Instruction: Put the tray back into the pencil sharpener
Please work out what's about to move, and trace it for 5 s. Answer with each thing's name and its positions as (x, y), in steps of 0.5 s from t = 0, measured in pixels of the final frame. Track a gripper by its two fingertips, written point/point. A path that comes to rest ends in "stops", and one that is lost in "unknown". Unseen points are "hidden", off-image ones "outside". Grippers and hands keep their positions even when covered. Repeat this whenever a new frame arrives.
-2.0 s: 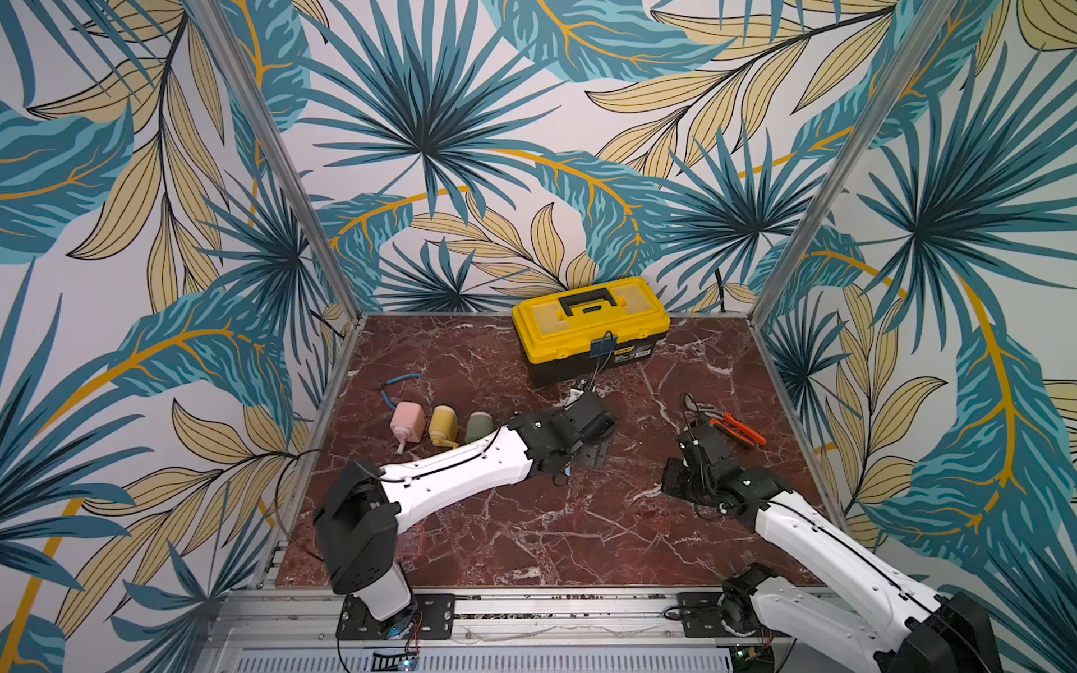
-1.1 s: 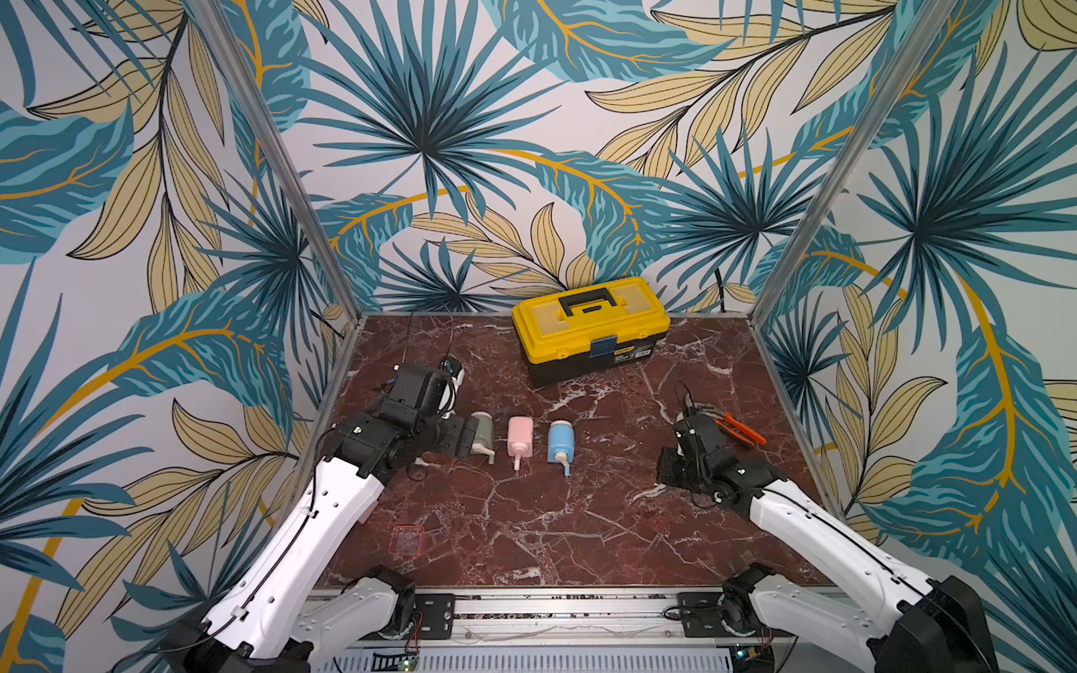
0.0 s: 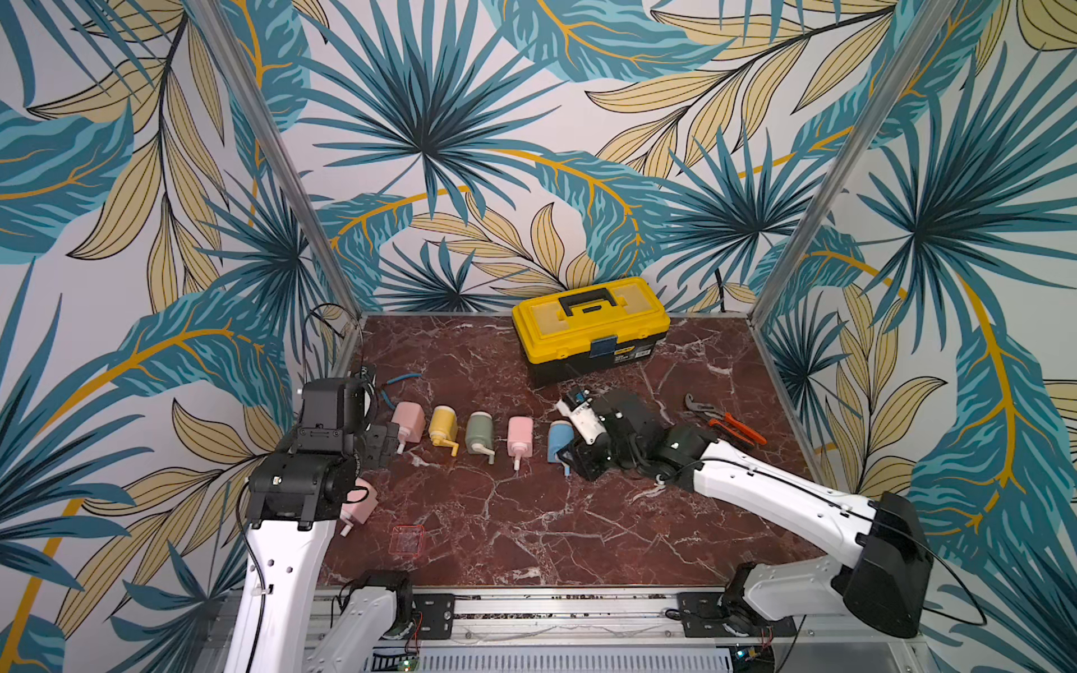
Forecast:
clear pink plastic tray: (407, 542) (415, 538) (421, 535) (424, 536) (427, 536) (442, 535) (508, 527) (592, 520) stops
robot's left gripper: (324, 425)/(380, 434) (286, 424)/(354, 404) (275, 443)/(339, 412) (269, 454)/(332, 419) (269, 454)/(332, 419) (272, 454)/(335, 419) (287, 442)/(350, 414) (352, 419)/(410, 416) (381, 409)/(433, 427) (383, 408)/(427, 438) (342, 470)/(384, 500)
robot's right gripper: (559, 455)/(571, 445) (443, 508)/(449, 489) (406, 534)/(411, 514) (407, 536)/(411, 519) (411, 530)/(412, 523) (423, 526)/(424, 525) (495, 516)/(495, 515) (587, 513)/(587, 512) (596, 511)/(596, 510) (590, 505)/(592, 485) (581, 473)/(591, 455)

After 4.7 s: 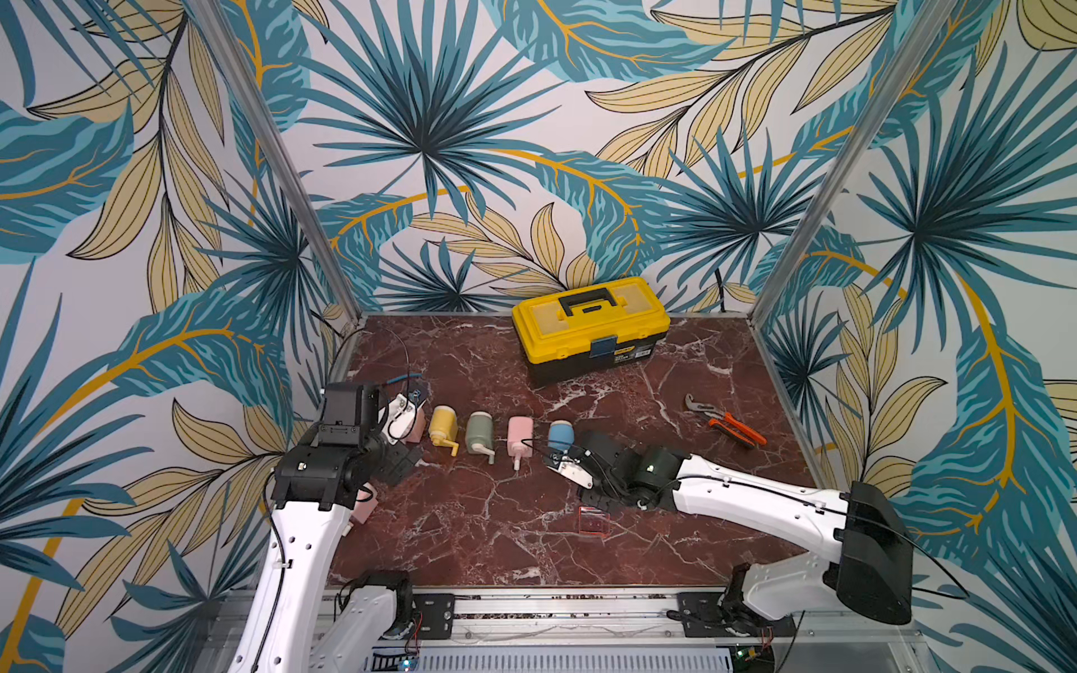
pink pencil sharpener: (353, 501) hidden hidden hidden (354, 502) (357, 503) (358, 503) hidden hidden hidden (515, 501)
robot's left gripper: (366, 420)/(407, 453) (337, 495)/(381, 522) (323, 510)/(372, 527) (328, 497)/(375, 509) (334, 485)/(374, 492) (352, 491)/(381, 495) (359, 483)/(385, 490) (389, 463)/(414, 474) (461, 467)/(474, 492) (510, 486)/(516, 512) (524, 486)/(529, 511)
robot's right gripper: (583, 486)/(589, 467) (581, 468)/(591, 452) (585, 468)/(596, 451) (592, 469)/(603, 453) (596, 470)/(608, 454) (594, 464)/(606, 450) (601, 464)/(612, 451) (599, 463)/(611, 452) (603, 460)/(616, 451) (624, 466)/(638, 461) (631, 467)/(645, 462)

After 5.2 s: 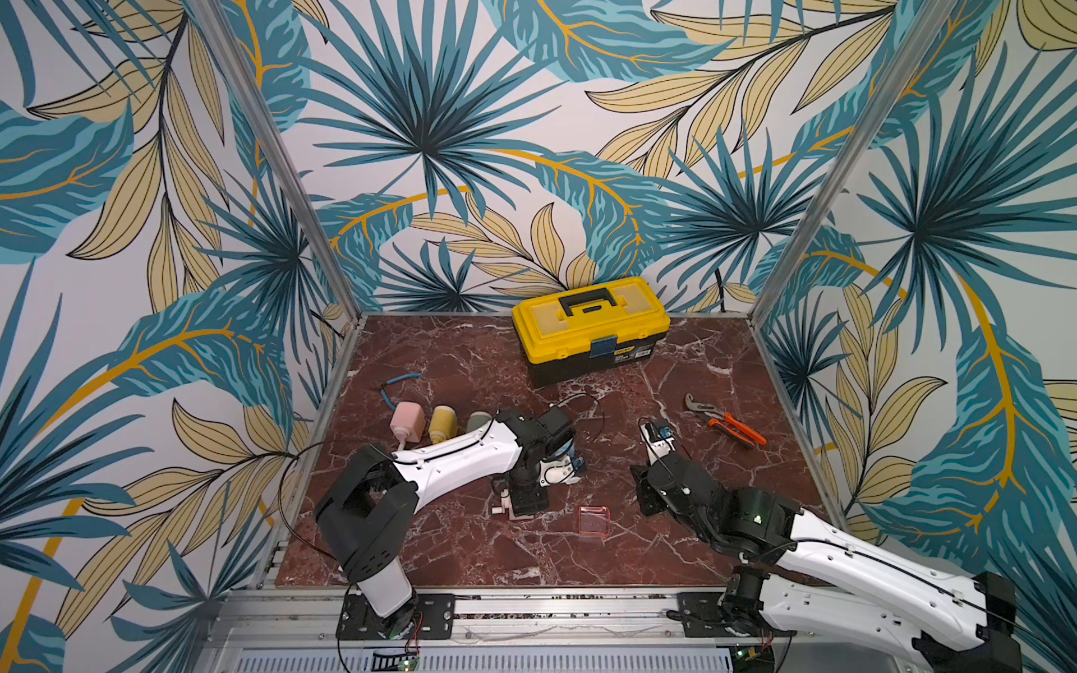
pink pencil sharpener: (522, 500) (515, 500) (520, 501) (530, 506) (545, 508) (559, 509) (564, 510) (566, 510) (568, 509) (573, 508) (579, 506)
robot's left gripper: (524, 483)/(531, 514) (516, 479)/(525, 514) (513, 492)/(519, 524) (520, 493)/(524, 518) (542, 496)/(544, 521) (558, 499)/(559, 526) (562, 500)/(562, 526) (562, 500)/(562, 526) (565, 498)/(565, 524) (571, 496)/(571, 522) (575, 495)/(576, 521)
robot's right gripper: (632, 468)/(646, 463) (629, 472)/(644, 467) (619, 481)/(633, 479) (606, 498)/(619, 499) (606, 515)/(617, 517) (598, 517)/(605, 518) (599, 517)/(604, 518) (597, 513)/(601, 514) (600, 512)/(604, 513) (595, 504)/(603, 507) (618, 502)/(622, 505)

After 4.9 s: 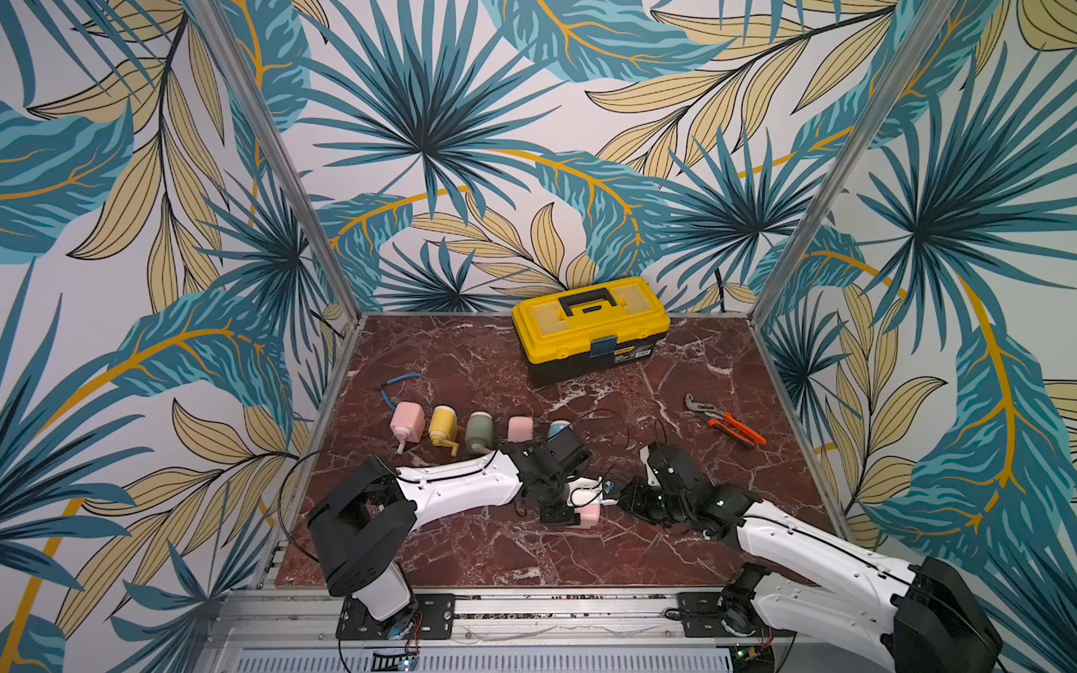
pink pencil sharpener: (579, 506) (580, 505) (590, 490) (613, 465) hidden (601, 448) stops
robot's left gripper: (575, 495)/(576, 521) (575, 495)/(577, 521) (576, 488)/(583, 512) (610, 445)/(631, 461) (605, 449)/(629, 454) (592, 449)/(614, 452) (587, 446)/(623, 452) (547, 427)/(595, 430) (428, 435)/(477, 429) (377, 441)/(425, 431) (382, 428)/(427, 420)
robot's right gripper: (614, 499)/(620, 501) (603, 513)/(606, 514) (615, 499)/(621, 502) (707, 483)/(718, 488) (717, 480)/(729, 484) (717, 480)/(729, 484) (720, 483)/(732, 488) (721, 472)/(735, 477) (730, 440)/(743, 445) (704, 417)/(722, 422) (689, 399)/(708, 400)

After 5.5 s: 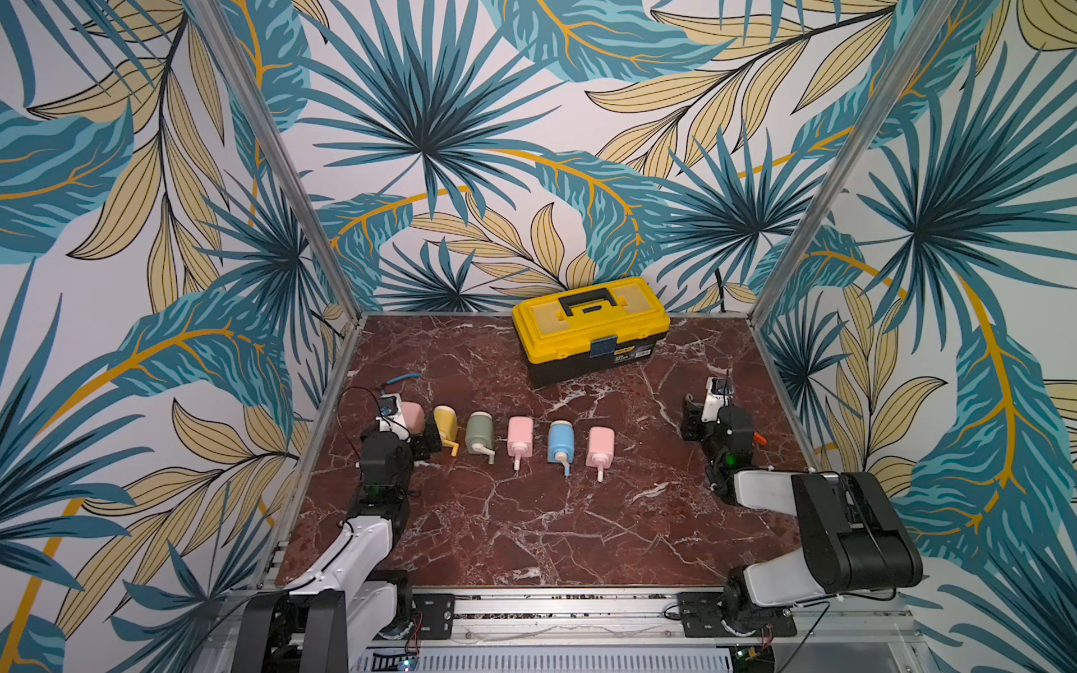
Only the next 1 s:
robot's left gripper: (386, 420)/(430, 414) (394, 411)/(435, 408) (403, 405)/(442, 404)

